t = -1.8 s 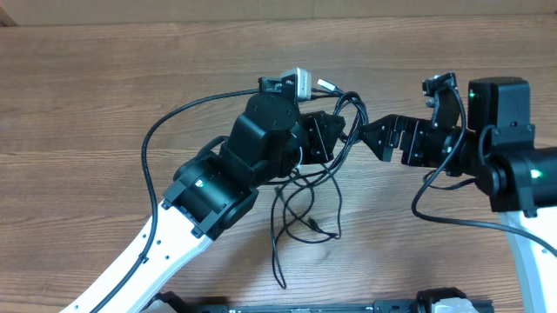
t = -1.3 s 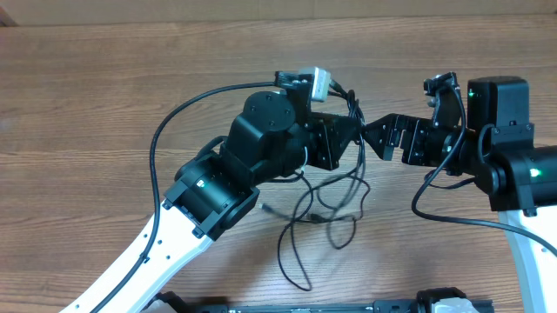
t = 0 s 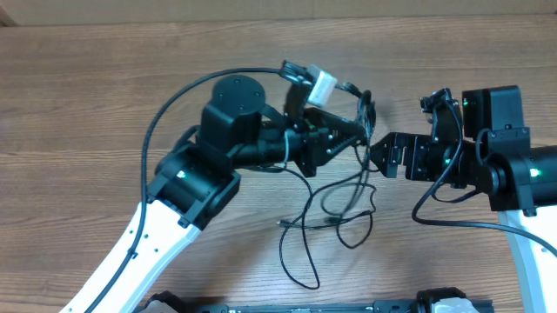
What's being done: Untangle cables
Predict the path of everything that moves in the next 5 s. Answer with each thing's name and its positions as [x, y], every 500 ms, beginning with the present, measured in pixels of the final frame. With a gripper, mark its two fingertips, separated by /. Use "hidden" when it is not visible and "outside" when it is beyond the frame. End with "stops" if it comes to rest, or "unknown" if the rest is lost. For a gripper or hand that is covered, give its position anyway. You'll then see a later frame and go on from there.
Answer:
black cable with silver plug: [350, 162] [334, 161] [336, 170] [337, 171] [342, 167] [349, 167] [344, 168] [340, 169] [345, 170] [353, 175] [353, 171]
thin black cable: [345, 184] [331, 181] [332, 188] [332, 189] [336, 185] [340, 186] [336, 188] [334, 190] [337, 191] [344, 195] [344, 192]
robot's left gripper: [361, 130]/[361, 130] [339, 128]/[339, 129] [342, 142]/[342, 142] [345, 147]/[345, 147] [354, 146]/[355, 146] [357, 149]/[357, 149] [345, 144]/[345, 144] [344, 145]/[345, 145] [359, 155]/[359, 155] [365, 161]/[365, 161] [362, 147]/[362, 148]
robot's right gripper: [372, 154]/[415, 157] [377, 151]/[421, 157] [351, 140]/[384, 130] [352, 137]/[386, 125] [347, 134]/[380, 125] [370, 140]/[413, 146] [383, 142]/[428, 154] [381, 136]/[426, 131] [381, 136]/[426, 129] [379, 136]/[424, 130] [377, 142]/[422, 134]

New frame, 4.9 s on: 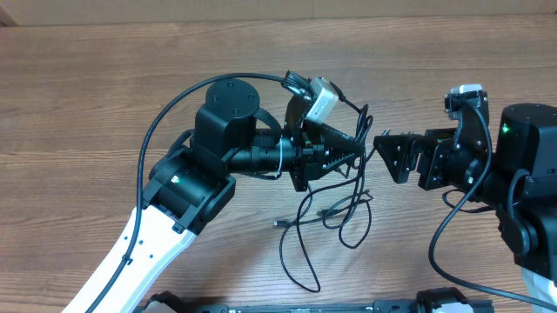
black cable with black plugs: [320, 202] [323, 203] [323, 202] [326, 199] [328, 202] [323, 214] [318, 213] stops
black cable with silver plug: [352, 170] [357, 174] [358, 170] [363, 165] [371, 168] [369, 184] [360, 181] stops
thin black cable: [343, 191] [346, 194] [348, 190] [352, 186] [357, 189] [354, 203] [345, 197] stops
robot's left gripper: [362, 148]/[362, 149] [371, 154]/[371, 154] [372, 154]/[372, 154] [372, 151]/[372, 152] [366, 138]/[366, 138] [367, 138]/[367, 138] [336, 134]/[353, 140] [343, 123]/[376, 143] [356, 142]/[384, 166] [336, 136]/[365, 157] [332, 140]/[361, 160]
robot's right gripper: [379, 141]/[423, 134] [373, 143]/[416, 133] [369, 137]/[411, 129] [378, 128]/[424, 125] [393, 133]/[442, 139] [412, 137]/[412, 137] [399, 139]/[449, 148] [412, 139]/[461, 159] stops

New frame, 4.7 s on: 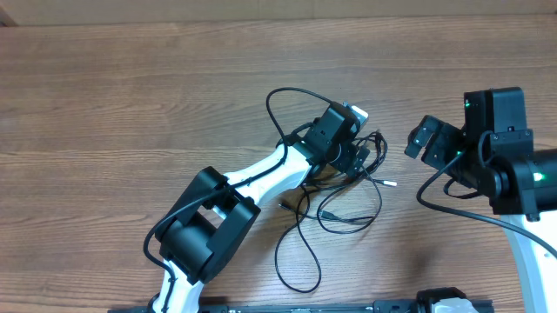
black cable with black plugs: [318, 213] [318, 213] [316, 212] [309, 208] [311, 207] [313, 205] [315, 203] [316, 203] [312, 201] [306, 194] [310, 176]
black cable with silver plug: [357, 180] [357, 180] [355, 179] [347, 173] [352, 170] [357, 166] [361, 163] [365, 160] [353, 160] [343, 157] [336, 136]
thin black cable: [342, 196] [342, 196] [341, 195] [337, 191] [341, 191] [345, 190] [349, 190] [351, 190] [346, 188] [344, 181] [332, 158]
robot's left gripper: [331, 132]/[362, 154] [338, 140]/[364, 157] [358, 155]/[359, 155] [340, 136]/[340, 136] [358, 123]/[358, 124] [357, 135]/[357, 135] [363, 139]/[363, 139] [364, 132]/[364, 132] [345, 112]/[345, 112] [340, 113]/[340, 113] [337, 103]/[337, 104]
robot's right gripper: [413, 137]/[460, 161] [413, 137]/[460, 161] [410, 138]/[457, 161] [393, 149]/[440, 165] [377, 149]/[415, 154] [375, 142]/[395, 143] [380, 143]/[386, 143] [383, 150]/[383, 150] [372, 159]/[373, 158] [362, 162]/[400, 157] [361, 161]/[399, 154]

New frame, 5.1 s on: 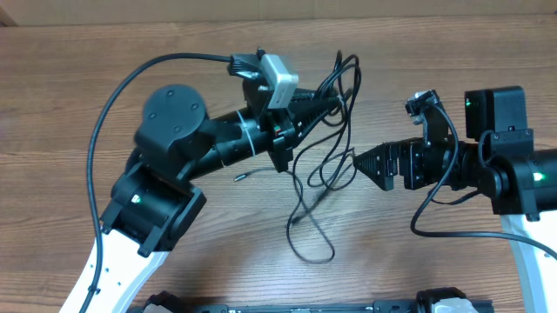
black cable with black plugs: [312, 172] [313, 117] [300, 164] [292, 193] [299, 182] stops
black cable with silver plug: [334, 130] [336, 94] [309, 157] [290, 195] [288, 185] stops
thin black cable: [329, 152] [336, 117] [322, 170] [311, 206] stops
robot's left gripper: [336, 99]/[336, 99] [326, 55]/[326, 55] [290, 126]/[290, 126] [284, 155]/[286, 157] [288, 126]/[299, 133] [236, 134]/[280, 149] [209, 149]/[252, 157] stops
robot's right gripper: [358, 162]/[394, 152] [358, 168]/[395, 156] [361, 167]/[399, 156] [361, 165]/[399, 153] [361, 165]/[399, 155] [357, 159]/[394, 153] [346, 158]/[379, 158] [313, 178]/[345, 175] [289, 198]/[322, 196] [294, 209]/[319, 211] [282, 216]/[298, 215]

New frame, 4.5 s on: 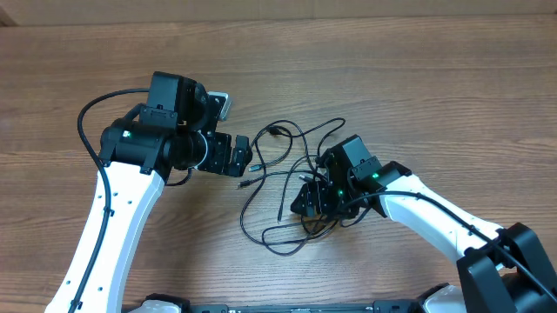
black cable with black plugs: [300, 180] [300, 180] [300, 181] [302, 178] [303, 180] [303, 181] [303, 181] [302, 182] [302, 178] [315, 158] [345, 126]
thin black cable: [308, 207] [308, 208] [308, 209] [305, 208] [305, 208] [305, 208] [305, 208] [305, 209] [305, 210] [307, 202] [314, 185]
robot's right gripper: [294, 209]/[319, 211] [282, 216]/[298, 215] [288, 213]/[288, 213] [283, 167]/[283, 167] [314, 144]/[333, 142] [293, 159]/[328, 165] [259, 196]/[288, 201] [256, 201]/[276, 207] [269, 217]/[269, 217] [294, 167]/[294, 167] [363, 89]/[363, 89]

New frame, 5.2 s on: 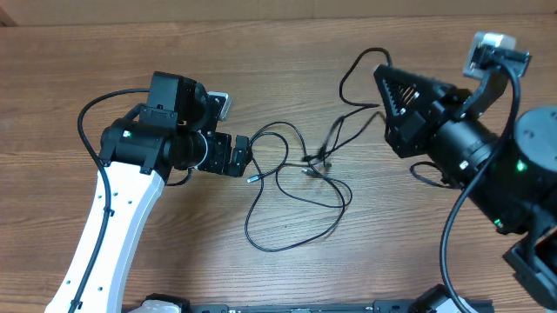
black cable with black plugs: [357, 113] [398, 104] [440, 96] [493, 148] [529, 187] [538, 206] [547, 224] [552, 235] hidden hidden hidden
thin black cable: [317, 177] [315, 190] [314, 202] stops
robot's right gripper: [383, 73]/[383, 73] [405, 30]/[405, 30] [531, 29]/[532, 29] outside outside outside outside outside outside outside [540, 94]/outside

